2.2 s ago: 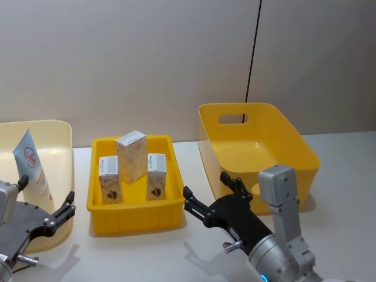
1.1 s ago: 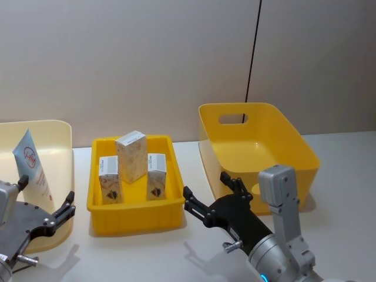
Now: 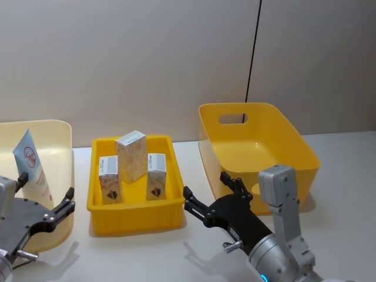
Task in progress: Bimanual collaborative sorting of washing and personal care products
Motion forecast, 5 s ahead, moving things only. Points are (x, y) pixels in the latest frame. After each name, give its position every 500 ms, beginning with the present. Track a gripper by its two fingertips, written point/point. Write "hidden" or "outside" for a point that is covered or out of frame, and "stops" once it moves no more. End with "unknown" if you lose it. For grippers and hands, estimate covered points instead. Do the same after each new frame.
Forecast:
blue and white cleanser tube: (34, 173) (34, 173) (34, 173) (34, 173) (34, 173) (33, 174) (31, 174) (30, 172) (28, 160) (29, 135) (44, 128)
left gripper: (25, 175)/(72, 190) (11, 172)/(57, 183) (7, 168)/(52, 177) (8, 164)/(51, 172) (10, 160)/(51, 166) (14, 159)/(46, 163) (19, 158)/(40, 161) (22, 155)/(35, 157) (19, 143)/(32, 145) (21, 119)/(32, 122) (40, 113)/(50, 116)

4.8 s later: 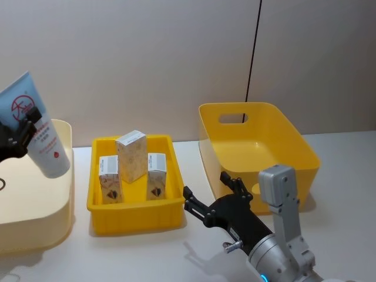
blue and white cleanser tube: (33, 125) (62, 132) (105, 157) (133, 179) (143, 187) (146, 190) stops
left gripper: (28, 110)/(38, 113) (59, 118)/(69, 120) (104, 142)/(112, 146) (135, 165)/(143, 170) (145, 173)/(153, 179) (148, 176)/(155, 182) stops
right gripper: (186, 189)/(223, 175) (186, 189)/(223, 175) (186, 189)/(223, 175) (188, 190)/(225, 175) (198, 195)/(234, 178) (212, 204)/(245, 183) (204, 210)/(232, 184) (195, 218)/(217, 187) (182, 230)/(201, 194) (164, 235)/(183, 194) (154, 236)/(173, 195)

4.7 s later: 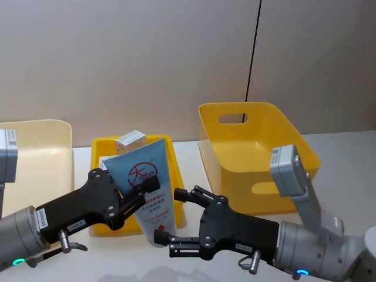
blue and white cleanser tube: (147, 191) (147, 191) (147, 191) (147, 191) (146, 192) (147, 193) (160, 188) (198, 174) (245, 145) (265, 116) (274, 96)
left gripper: (149, 177)/(157, 183) (149, 177)/(157, 183) (149, 177)/(157, 183) (149, 177)/(157, 183) (149, 177)/(157, 183) (146, 169)/(161, 187) (143, 160)/(165, 195) stops
right gripper: (157, 237)/(176, 194) (152, 235)/(171, 196) (146, 234)/(165, 197) (146, 231)/(162, 201) (147, 226)/(160, 205) (147, 225)/(160, 207) (160, 218)/(172, 201) (196, 202)/(210, 187) (239, 170)/(255, 159) (256, 139)/(273, 132) (264, 119)/(280, 113)

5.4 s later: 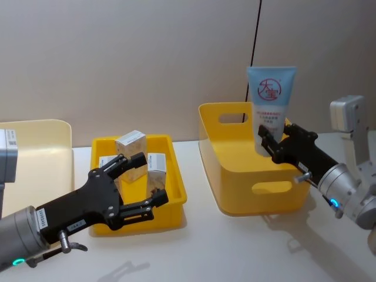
blue and white cleanser tube: (270, 109) (264, 120) (265, 148) (265, 160) stops
left gripper: (143, 159)/(165, 197) (143, 159)/(165, 197) (143, 159)/(165, 197) (143, 159)/(165, 197) (143, 159)/(165, 197) (142, 159)/(164, 197) (140, 159)/(163, 196) (131, 162)/(157, 196) (111, 166)/(142, 194) (89, 171)/(125, 194) (61, 174)/(103, 194)
right gripper: (261, 130)/(277, 125) (257, 139)/(272, 136) (249, 143)/(277, 134) (246, 145)/(279, 134) (249, 143)/(283, 132) (252, 145)/(287, 133) (251, 149)/(288, 137) (237, 160)/(276, 146) (205, 178)/(243, 164) (186, 189)/(223, 175) (186, 189)/(223, 175)

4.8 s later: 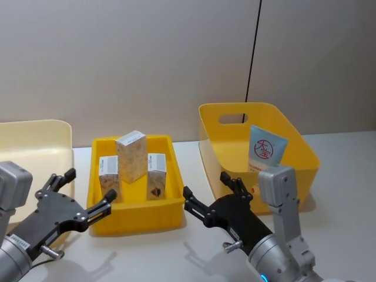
left gripper: (73, 173)/(113, 194) (43, 176)/(88, 193) (28, 177)/(74, 193) (25, 177)/(72, 193) stops
right gripper: (186, 189)/(223, 175) (186, 189)/(223, 175) (186, 189)/(223, 175) (180, 187)/(217, 172) (172, 184)/(209, 169) (163, 181)/(200, 166) (156, 179)/(193, 166) (149, 178)/(186, 166) (142, 176)/(180, 165) (139, 172)/(176, 163) (137, 169)/(170, 160)

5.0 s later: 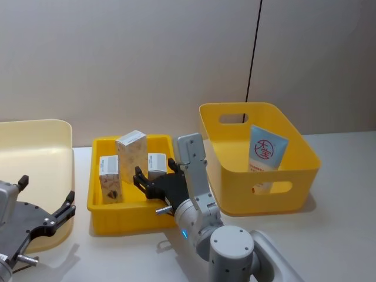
small patterned carton: (156, 177) (154, 176) (150, 166) (155, 132) (182, 114) (213, 116) (238, 125) (252, 130) (252, 131) (251, 137) (243, 167)
right gripper: (137, 169)/(170, 160) (143, 166)/(162, 162) (139, 156)/(157, 151) (145, 121)/(164, 116) (172, 101)/(192, 96) (204, 102)/(224, 98) (229, 110)/(251, 107) (244, 116)/(266, 113) (243, 117)/(265, 114) (242, 122)/(264, 120) (237, 129)/(266, 126)

